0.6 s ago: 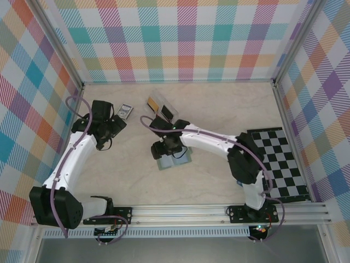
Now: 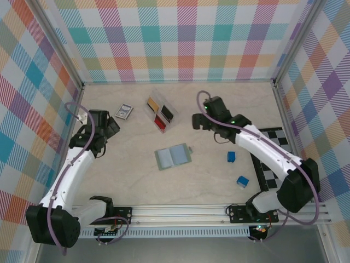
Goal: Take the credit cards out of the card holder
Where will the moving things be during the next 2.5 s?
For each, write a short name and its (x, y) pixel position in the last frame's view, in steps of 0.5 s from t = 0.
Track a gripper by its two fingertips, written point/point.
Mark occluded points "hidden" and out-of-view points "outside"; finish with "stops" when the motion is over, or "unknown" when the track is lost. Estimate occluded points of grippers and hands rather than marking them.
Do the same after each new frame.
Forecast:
robot's left gripper: (91, 136)/(110, 124) (98, 142)/(116, 133) (103, 137)/(122, 133) (110, 134)/(128, 132) (109, 130)/(128, 128) (109, 130)/(128, 128)
robot's right gripper: (196, 120)/(217, 118) (227, 133)/(247, 132) (230, 133)/(249, 132) (230, 128)/(248, 127) stops

